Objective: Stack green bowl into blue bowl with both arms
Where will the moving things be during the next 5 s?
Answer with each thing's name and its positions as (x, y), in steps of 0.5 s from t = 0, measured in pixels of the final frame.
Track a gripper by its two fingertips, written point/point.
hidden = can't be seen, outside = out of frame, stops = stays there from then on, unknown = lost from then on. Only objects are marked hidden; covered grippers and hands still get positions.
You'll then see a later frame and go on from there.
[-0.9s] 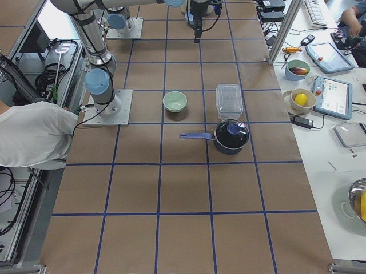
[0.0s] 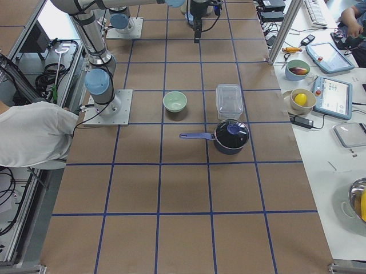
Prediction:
green bowl: (174, 102) (174, 102) (174, 102) (174, 102) (174, 102) (174, 102) (174, 102) (175, 101) (179, 98) (183, 95) (190, 78)
blue bowl: (193, 18) (193, 18) (193, 18) hidden hidden hidden (198, 51) (198, 56) stops
left gripper: (196, 43)/(197, 41) (196, 44)/(196, 41) (196, 46)/(196, 43) (194, 52)/(195, 49) (190, 75)/(191, 72) (185, 98)/(187, 94) (181, 112)/(182, 108) (177, 115)/(178, 111) (181, 110)/(181, 106) (185, 105)/(185, 102) (190, 87)/(190, 84)

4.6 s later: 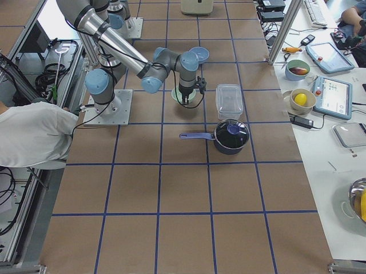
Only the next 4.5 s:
green bowl: (184, 94) (191, 76) (198, 57) stops
left gripper: (185, 104)/(185, 102) (191, 84)/(191, 82) (196, 64)/(196, 62) (197, 59)/(198, 56) (197, 58)/(198, 54) (200, 50)/(202, 47) (204, 42)/(205, 39) (198, 45)/(199, 42) (194, 49)/(195, 46) (194, 49)/(195, 46)

